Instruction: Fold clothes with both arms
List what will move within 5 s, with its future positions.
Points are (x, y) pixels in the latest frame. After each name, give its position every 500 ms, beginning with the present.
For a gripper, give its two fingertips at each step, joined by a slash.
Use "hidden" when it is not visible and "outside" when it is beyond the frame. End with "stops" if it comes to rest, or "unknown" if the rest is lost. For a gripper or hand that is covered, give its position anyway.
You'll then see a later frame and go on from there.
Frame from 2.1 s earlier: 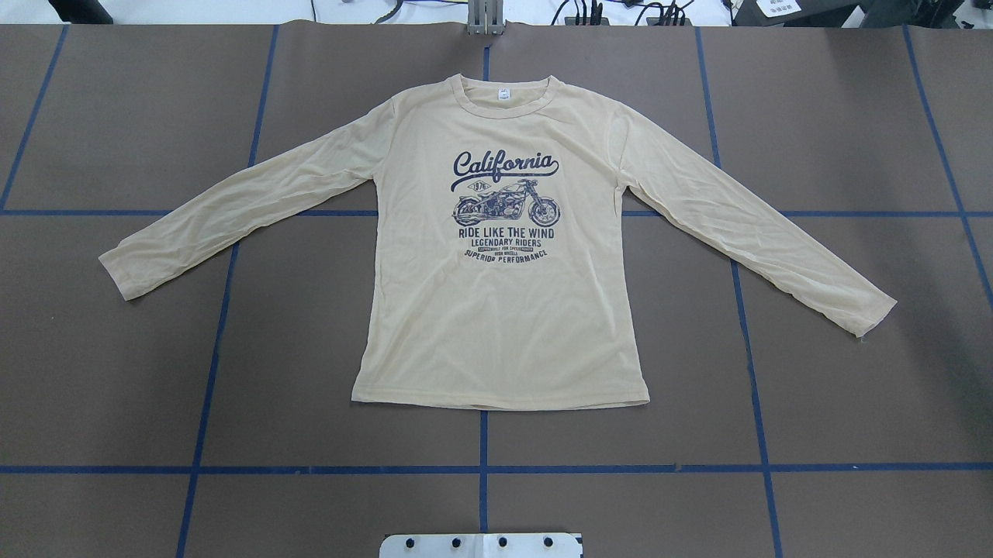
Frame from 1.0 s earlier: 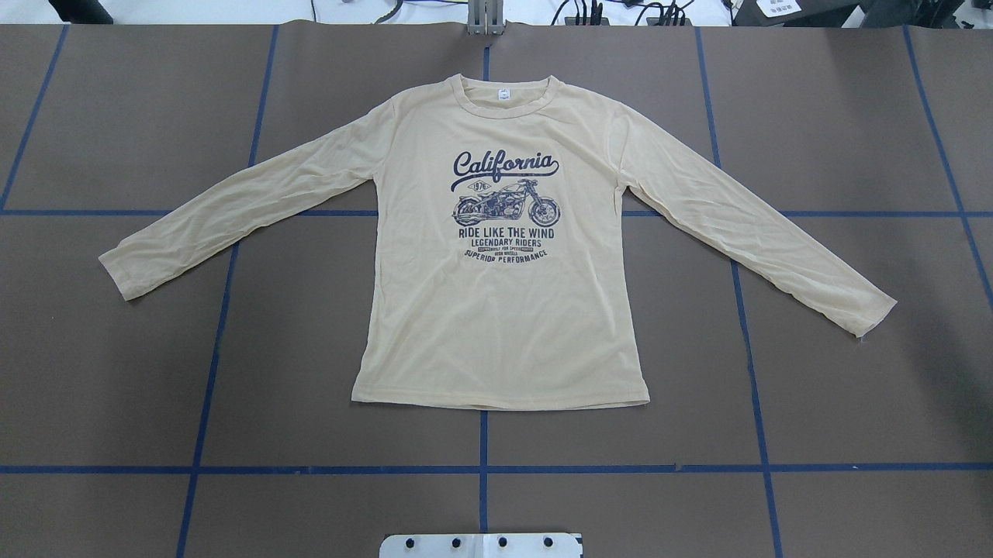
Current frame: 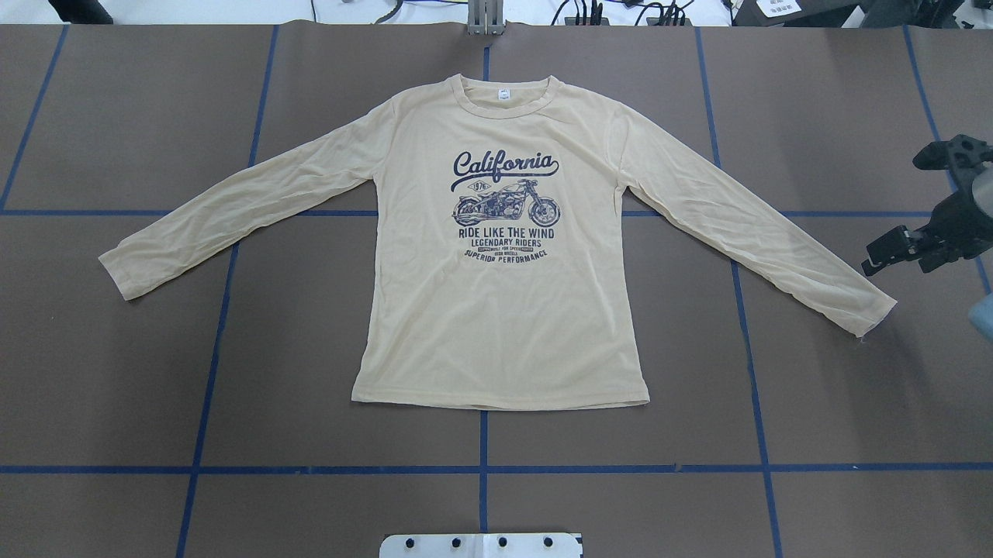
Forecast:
cream long-sleeve shirt: (498, 243) (498, 243) (498, 243) (498, 243) (497, 243) (485, 243) (474, 243) (464, 243) (460, 243) stops
robot's right gripper: (868, 270)/(922, 267) (863, 285)/(918, 291) (863, 291)/(914, 300) (866, 298)/(907, 305) (881, 300)/(884, 300) (825, 240)/(826, 240) (629, 165)/(629, 165) (478, 105)/(478, 105) (412, 112)/(412, 113) (368, 114)/(369, 114) (344, 133)/(344, 133)

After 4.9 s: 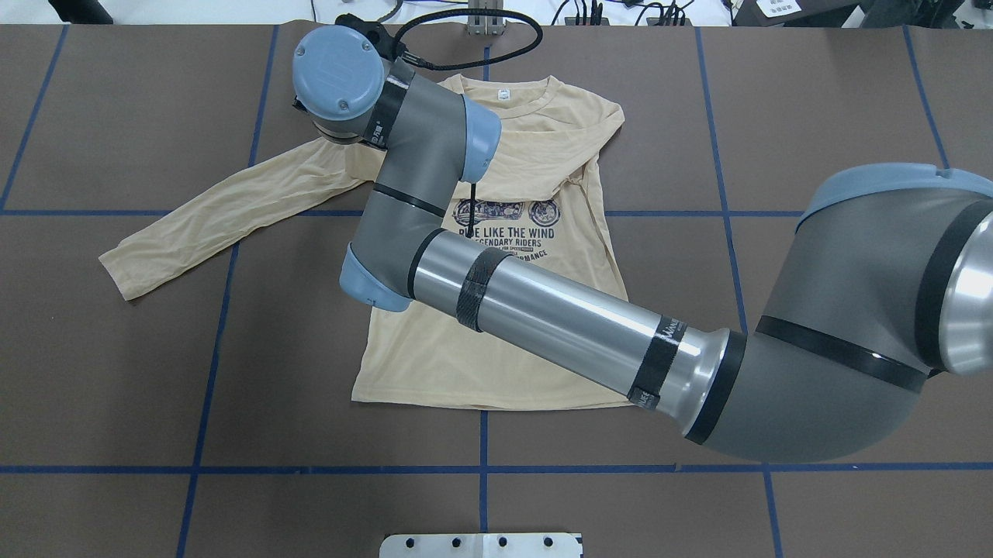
cream long-sleeve shirt: (456, 245) (456, 245) (456, 245) (456, 245) (456, 245) (456, 245) (456, 245) (457, 245) (462, 245) (481, 245) (494, 246)
robot's left gripper: outside outside outside (9, 213)/(57, 221) (55, 251)/(97, 260) (83, 259)/(114, 266) (99, 252)/(124, 257) (115, 254)/(115, 254) (167, 229)/(168, 229) (324, 128)/(324, 128) (501, 74)/(501, 74)
robot's right gripper: (346, 131)/(346, 131) (334, 131)/(334, 131) (321, 123)/(332, 128) (282, 94)/(337, 121) (314, 88)/(368, 116) (367, 82)/(419, 111) (508, 59)/(555, 88) (541, 56)/(587, 85) (619, 64)/(665, 94) (733, 103)/(780, 124) (791, 117)/(838, 132)

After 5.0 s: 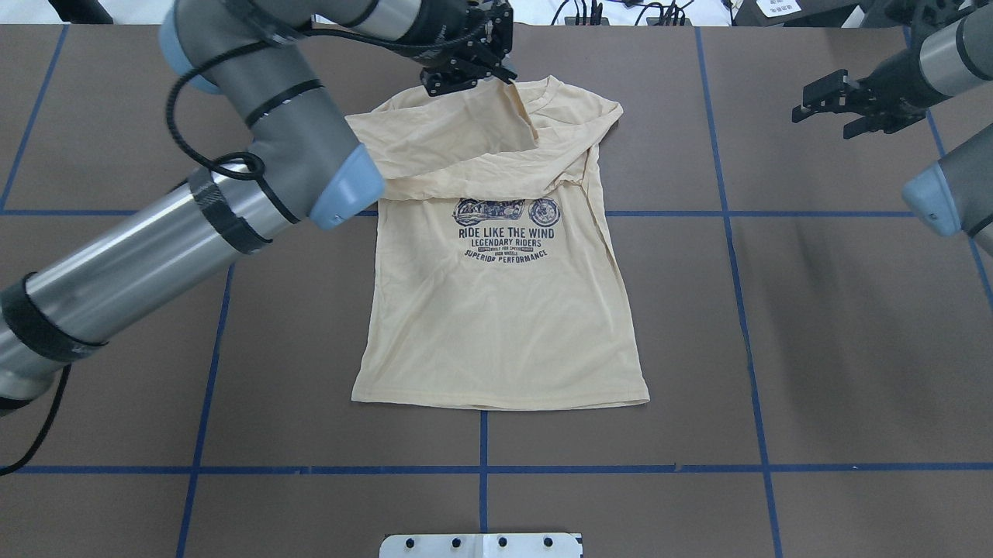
robot's left gripper: (513, 76)/(513, 76) (579, 95)/(580, 95) (608, 94)/(608, 94) (627, 94)/(636, 85) (591, 106)/(634, 64) (440, 148)/(484, 123) (329, 163)/(372, 148) (311, 168)/(354, 154) stops
robot's right gripper: (795, 117)/(843, 132) (816, 122)/(864, 135) (820, 127)/(868, 141) (826, 136)/(875, 149) (785, 147)/(832, 166) (662, 222)/(705, 256) (621, 344)/(666, 380) (632, 388)/(677, 421) (627, 395)/(665, 423) (629, 396)/(663, 421) (641, 397)/(650, 404)

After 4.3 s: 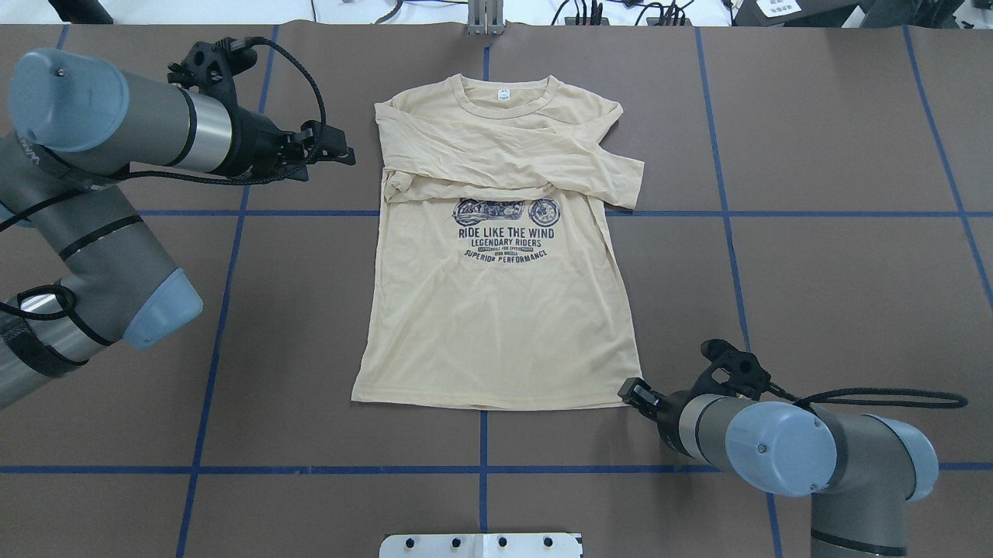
cream long-sleeve shirt: (501, 246) (501, 246) (501, 246) (502, 247) (508, 251) (513, 254) (514, 254) (514, 254) (510, 262) (501, 281) (507, 315)
robot's left gripper: (310, 173)/(353, 158) (310, 173)/(353, 158) (309, 173)/(353, 158) (310, 222)/(353, 201) (342, 355)/(384, 334) (358, 405)/(395, 388) (362, 417)/(396, 403) (373, 414)/(388, 408) (375, 404)/(376, 404) (342, 435)/(342, 435) (353, 474)/(353, 474)
robot's right gripper: (628, 396)/(664, 422) (632, 395)/(658, 415) (647, 393)/(647, 393) (659, 397)/(659, 397) (671, 417)/(671, 417) (671, 419)/(671, 419) (671, 418)/(671, 418) (672, 418)/(672, 418) (671, 417)/(671, 417) (664, 441)/(664, 441) (680, 478)/(680, 478)

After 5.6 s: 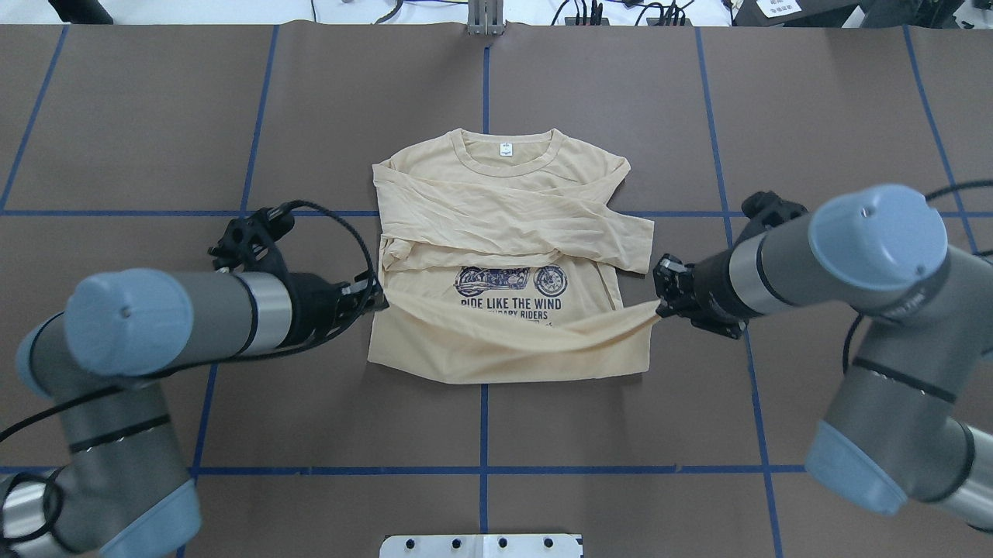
cream long-sleeve shirt: (509, 257) (507, 231) (504, 222) stops
robot's left gripper: (381, 305)/(382, 305) (366, 192)/(367, 192) (361, 159)/(361, 159) (366, 159)/(366, 159) (367, 159)/(368, 159) (351, 140)/(360, 135) (321, 104)/(331, 100) (312, 102)/(322, 97) (309, 106)/(320, 101) (302, 113)/(313, 108) (301, 115)/(313, 110)
robot's right gripper: (663, 311)/(663, 311) (657, 196)/(657, 196) (646, 147)/(646, 147) (630, 148)/(630, 148) (621, 150)/(622, 150) (602, 120)/(621, 129) (604, 116)/(653, 146) (615, 191)/(658, 232) (603, 252)/(642, 296) (607, 257)/(643, 302) (601, 268)/(636, 310)

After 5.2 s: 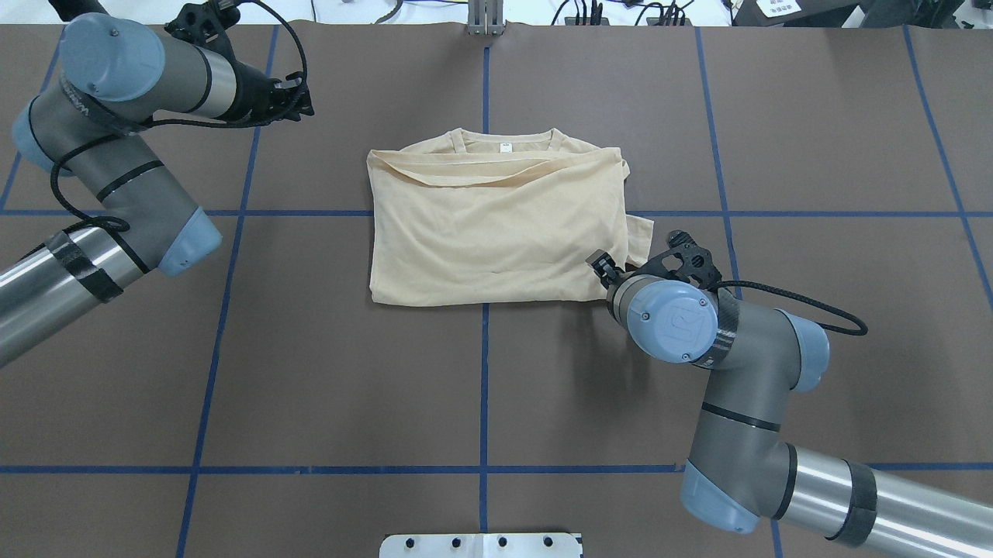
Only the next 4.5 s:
cream long-sleeve shirt: (503, 220) (503, 220) (507, 225) (529, 279) (542, 316) (546, 335) (551, 352) stops
robot's left gripper: (301, 115)/(313, 110) (301, 115)/(313, 109) (302, 115)/(314, 110) (310, 115)/(322, 110) (314, 125)/(329, 117) (335, 182)/(353, 171) (377, 290)/(400, 278) (395, 330)/(418, 320) (388, 333)/(410, 324) (384, 337)/(406, 328)
robot's right gripper: (602, 270)/(637, 311) (612, 276)/(630, 297) (626, 287)/(627, 288) (623, 367)/(625, 369) (602, 482)/(609, 488) (608, 416)/(648, 457) (630, 263)/(685, 307) (634, 211)/(686, 249) stops

